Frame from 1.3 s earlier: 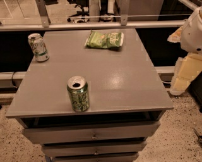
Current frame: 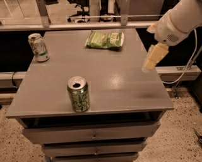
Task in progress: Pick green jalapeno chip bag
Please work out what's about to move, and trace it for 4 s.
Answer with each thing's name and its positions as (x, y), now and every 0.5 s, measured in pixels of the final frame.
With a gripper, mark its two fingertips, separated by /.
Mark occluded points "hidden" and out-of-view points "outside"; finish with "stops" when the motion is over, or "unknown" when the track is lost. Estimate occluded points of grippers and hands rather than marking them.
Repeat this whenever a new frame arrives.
green jalapeno chip bag: (104, 40) (104, 40) (104, 40) (104, 40) (104, 40) (104, 40) (104, 39) (104, 35) (103, 30)
robot gripper: (145, 70)/(147, 30) (137, 66)/(142, 29) (128, 62)/(137, 27) (121, 57)/(132, 25) (113, 53)/(127, 25) (107, 50)/(120, 28) (104, 45)/(112, 33) (106, 35)/(110, 31) (107, 28)/(109, 26)

